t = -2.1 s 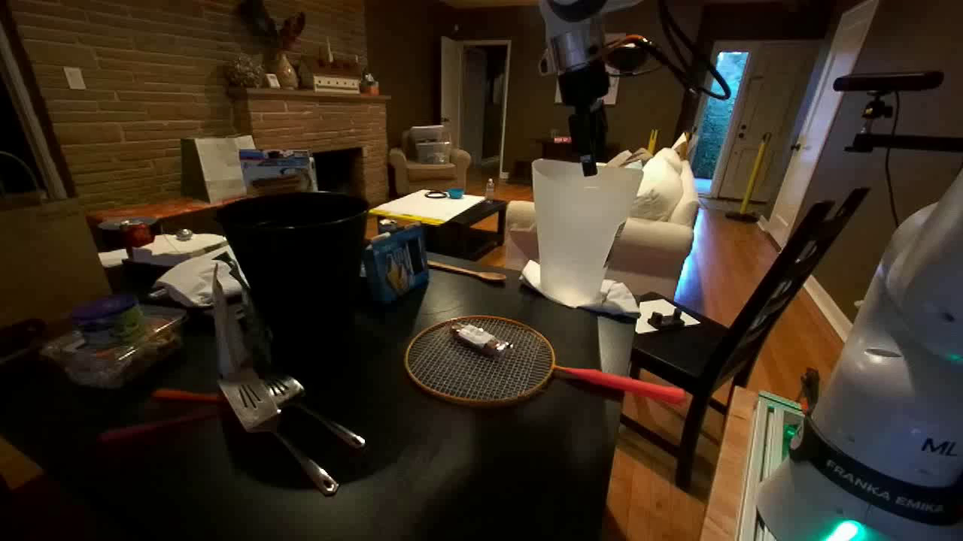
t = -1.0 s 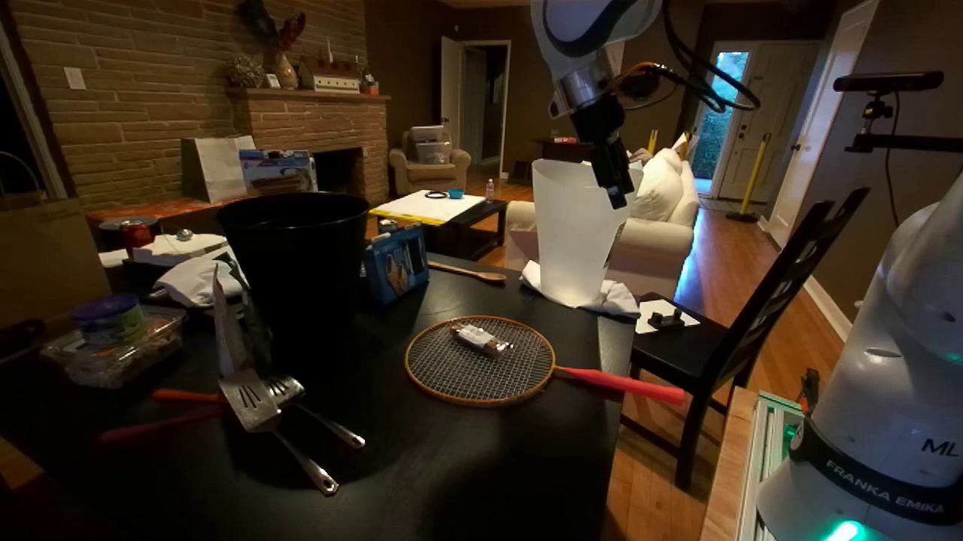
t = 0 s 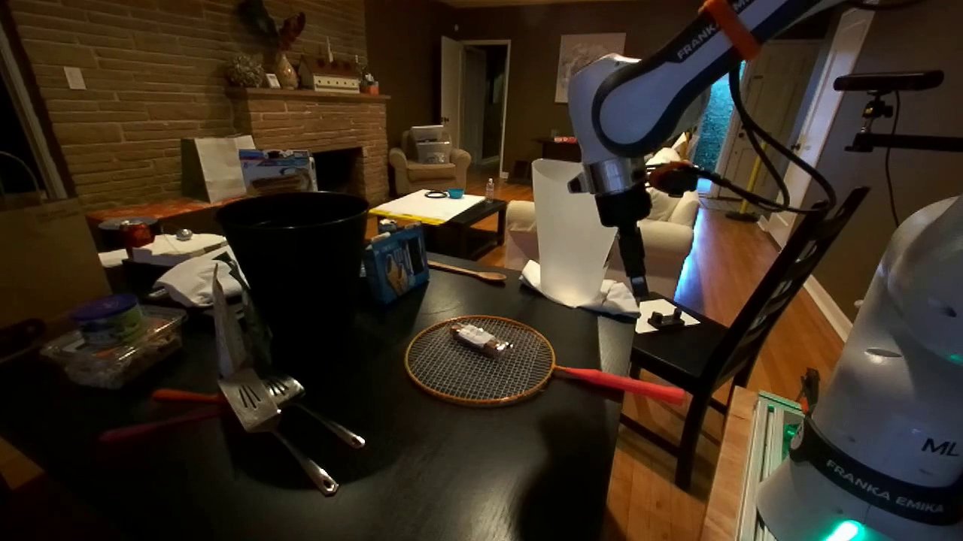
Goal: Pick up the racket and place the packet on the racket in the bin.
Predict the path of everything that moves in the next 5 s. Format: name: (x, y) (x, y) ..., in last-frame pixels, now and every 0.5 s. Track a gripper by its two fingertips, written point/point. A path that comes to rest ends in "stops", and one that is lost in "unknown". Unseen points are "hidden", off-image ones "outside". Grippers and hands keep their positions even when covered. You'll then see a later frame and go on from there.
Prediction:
gripper: (640, 271)/(642, 291) (633, 303)/(638, 327) (623, 301)/(626, 326) (597, 328)/(597, 352) (582, 350)/(582, 374) (576, 365)/(579, 389) (569, 356)/(572, 383) (572, 362)/(573, 390) (571, 372)/(571, 386) stops

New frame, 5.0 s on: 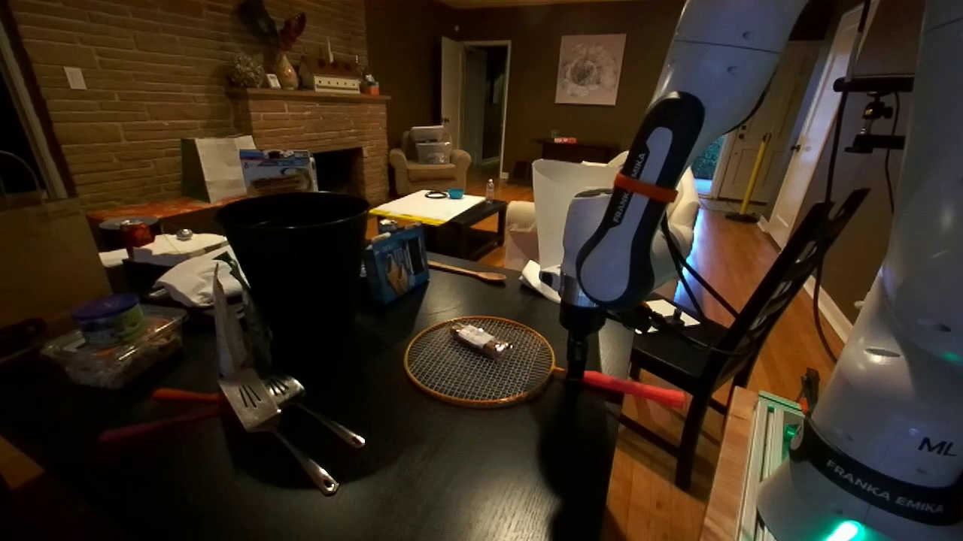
gripper: (573, 373)/(572, 386) (572, 376)/(571, 382) (573, 371)/(572, 377) (570, 369)/(570, 375) (574, 369)/(573, 375) (576, 367)/(574, 379) (576, 358)/(572, 384) (571, 361)/(567, 386) (561, 361)/(557, 382) (556, 365)/(554, 375) (553, 357)/(548, 380)

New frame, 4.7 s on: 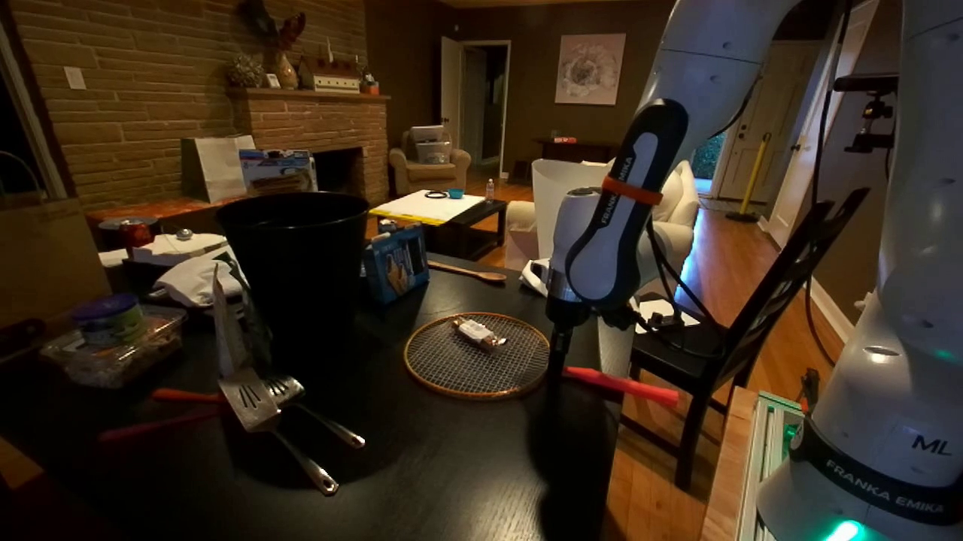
orange racket with red handle: (524, 361) (519, 359) (516, 358) (512, 357) (510, 356) (509, 355) (506, 347) (507, 340) (510, 328) (517, 308) (522, 295)
small silver snack packet: (479, 332) (474, 331) (471, 330) (468, 329) (466, 329) (466, 328) (464, 318) (461, 313) (460, 304) (465, 287) (469, 276)
gripper: (556, 363)/(553, 376) (552, 355)/(546, 382) (546, 361)/(541, 380) (542, 362)/(541, 366) (542, 362)/(541, 365) (541, 361)/(539, 364) (538, 356)/(537, 359) (538, 347)/(537, 350) (541, 332)/(541, 335) (553, 309)/(553, 312) (558, 292)/(557, 295)

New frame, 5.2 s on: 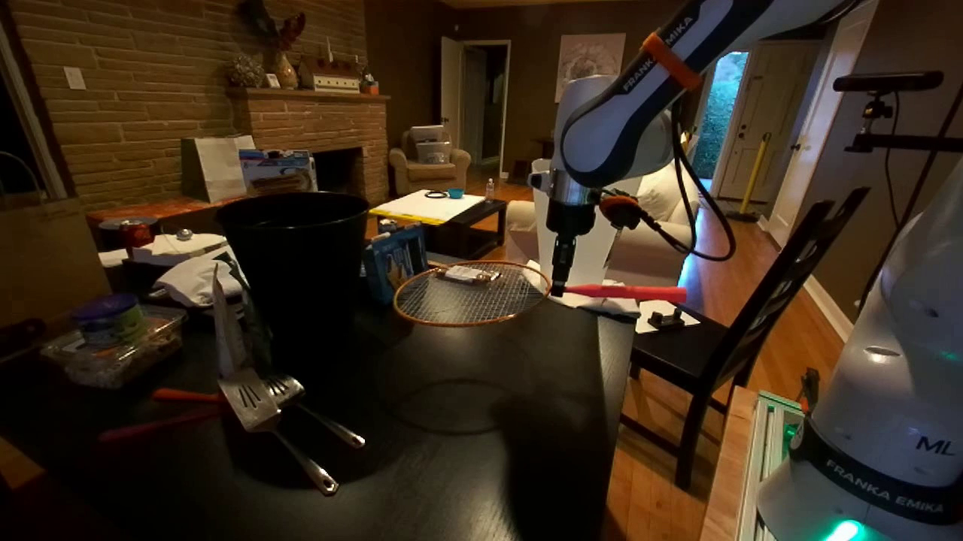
orange racket with red handle: (522, 293) (519, 290) (510, 264) (503, 241) (489, 225) (474, 210) (471, 209) (463, 202) (441, 190) (424, 189) (417, 183)
small silver snack packet: (468, 275) (467, 272) (456, 248) (447, 225) (433, 211) (418, 197) (415, 196) (407, 188) (385, 177) (367, 181) (353, 183)
gripper: (558, 292)/(557, 294) (556, 290)/(556, 293) (547, 266)/(547, 268) (542, 241)/(542, 243) (528, 222)/(529, 224) (517, 207)/(517, 209) (516, 212)/(516, 214) (508, 199)/(508, 201) (485, 188)/(486, 190) (469, 184)/(469, 186) (459, 174)/(460, 175)

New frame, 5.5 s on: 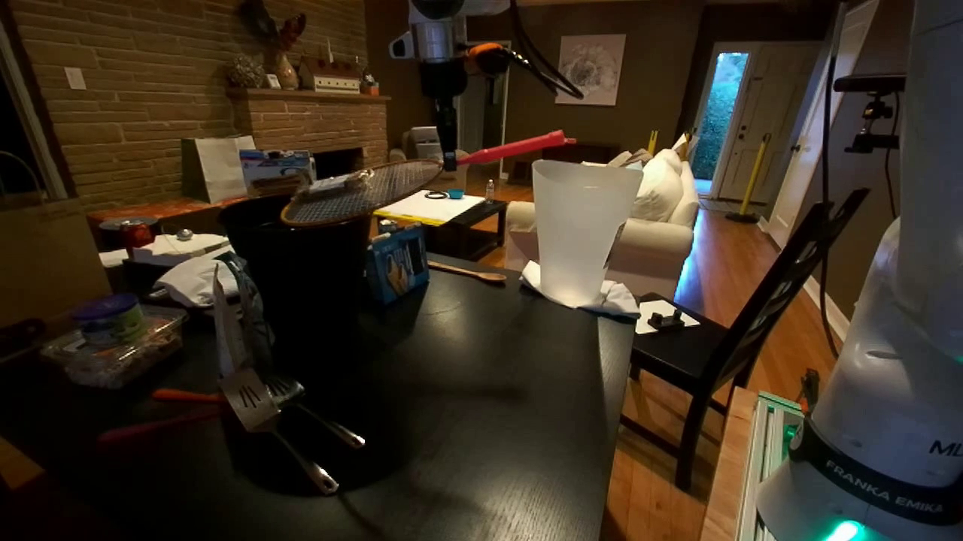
orange racket with red handle: (411, 177) (407, 173) (414, 166) (419, 154) (417, 147) (414, 143) (417, 137) (417, 128) (426, 122) (449, 149) (479, 196)
gripper: (452, 167)/(452, 169) (449, 163)/(449, 164) (458, 156)/(458, 157) (460, 144)/(459, 145) (455, 140)/(455, 141) (453, 129)/(453, 130) (451, 122)/(451, 123) (454, 117)/(454, 119) (464, 110)/(464, 111) (486, 138)/(486, 139) (519, 194)/(519, 195)

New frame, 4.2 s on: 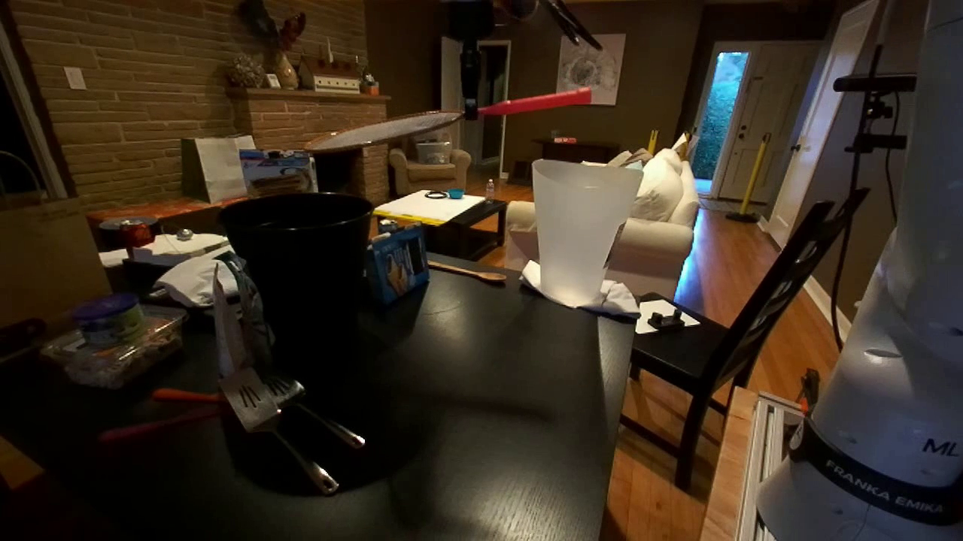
orange racket with red handle: (432, 120) (461, 168) (491, 215) (535, 269) (545, 298) (545, 328) (546, 353) (546, 363) (545, 373) (545, 382) (545, 382)
gripper: (473, 117)/(473, 118) (498, 158)/(498, 159) (533, 217)/(534, 218) (578, 271)/(579, 273) (585, 299)/(585, 302) (581, 328)/(582, 330) (581, 349)/(582, 352) (583, 363)/(583, 367) (583, 371)/(583, 374) (581, 372)/(584, 383) (566, 335)/(570, 358)

